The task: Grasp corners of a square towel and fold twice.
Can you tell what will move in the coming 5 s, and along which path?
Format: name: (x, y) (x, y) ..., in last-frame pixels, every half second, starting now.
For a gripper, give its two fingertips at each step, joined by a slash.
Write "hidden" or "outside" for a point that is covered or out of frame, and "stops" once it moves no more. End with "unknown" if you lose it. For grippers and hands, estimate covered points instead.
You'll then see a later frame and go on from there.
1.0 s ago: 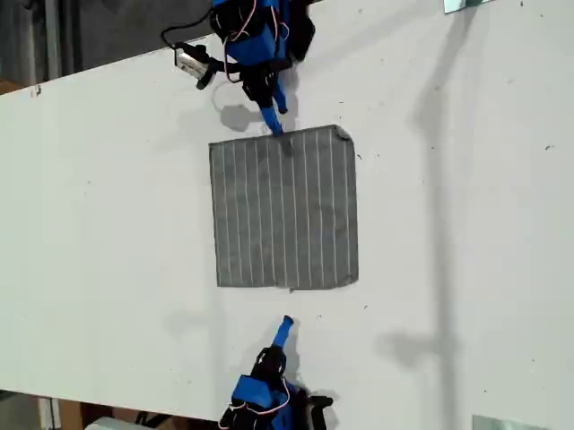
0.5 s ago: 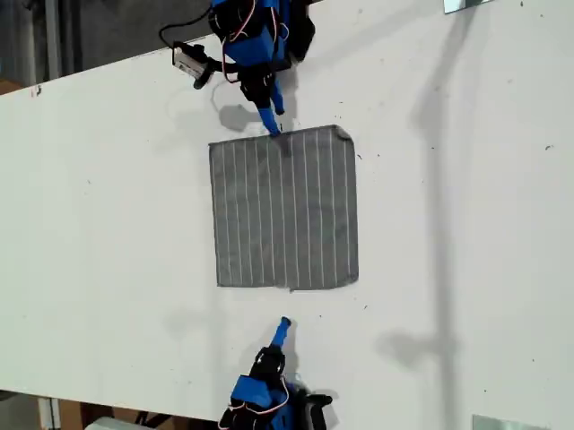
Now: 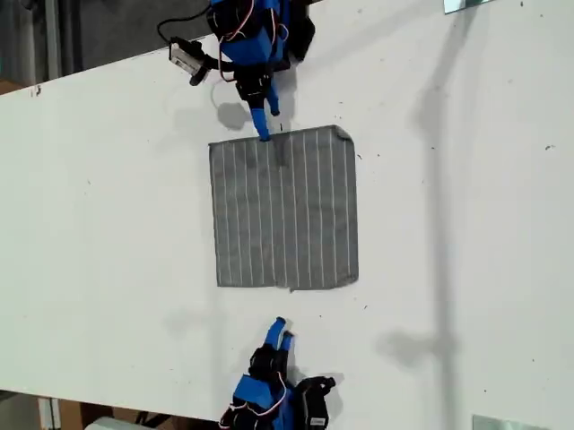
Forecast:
grey striped towel: (283, 210) (283, 210) (283, 210) (283, 210) (283, 210) (284, 210) (286, 211) (281, 213) (267, 217) (241, 217) (217, 218)
robot's left gripper: (289, 330)/(285, 321) (267, 327)/(263, 316) (267, 327)/(263, 316) (270, 327)/(267, 317) (298, 322)/(302, 306) (343, 295)/(351, 275) (356, 279)/(356, 277) (350, 284)/(350, 284) (287, 277)/(287, 277) (204, 283)/(205, 283) (174, 291)/(174, 291)
robot's right gripper: (273, 114)/(281, 90) (289, 126)/(284, 92) (330, 120)/(322, 85) (334, 140)/(330, 128) (330, 149)/(330, 148) (333, 147)/(333, 147) (334, 148)/(334, 148) (328, 160)/(328, 159) (275, 168)/(275, 167) (209, 164)/(209, 164) (185, 167)/(185, 166)

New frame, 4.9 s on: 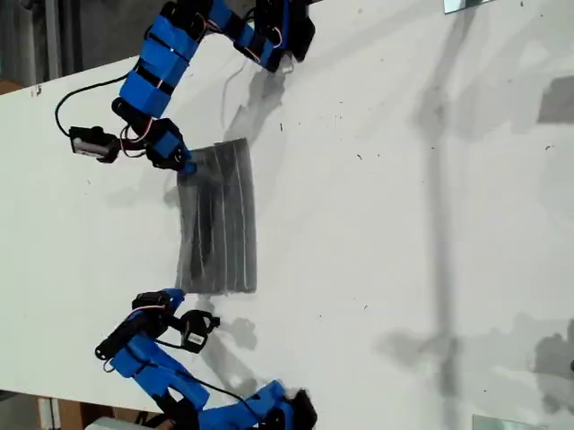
grey striped towel: (217, 219) (220, 216) (231, 214) (233, 214) (237, 215) (234, 200) (227, 169) (226, 174) (229, 194) (229, 200) (229, 200)
robot's left gripper: (176, 292)/(176, 292) (193, 286)/(193, 285) (230, 278)/(230, 278) (235, 284)/(237, 275) (220, 304)/(223, 283) (225, 310)/(227, 290) (252, 328)/(250, 310) (270, 339)/(266, 323) (274, 340)/(269, 327) (275, 337)/(270, 324) (260, 332)/(255, 320)
robot's right gripper: (188, 168)/(188, 167) (198, 162)/(198, 162) (230, 158)/(230, 158) (243, 153)/(240, 138) (225, 139)/(220, 103) (229, 130)/(226, 107) (228, 103)/(228, 102) (201, 158)/(201, 157) (203, 203)/(201, 187) (231, 143)/(234, 118) (271, 120)/(281, 97)

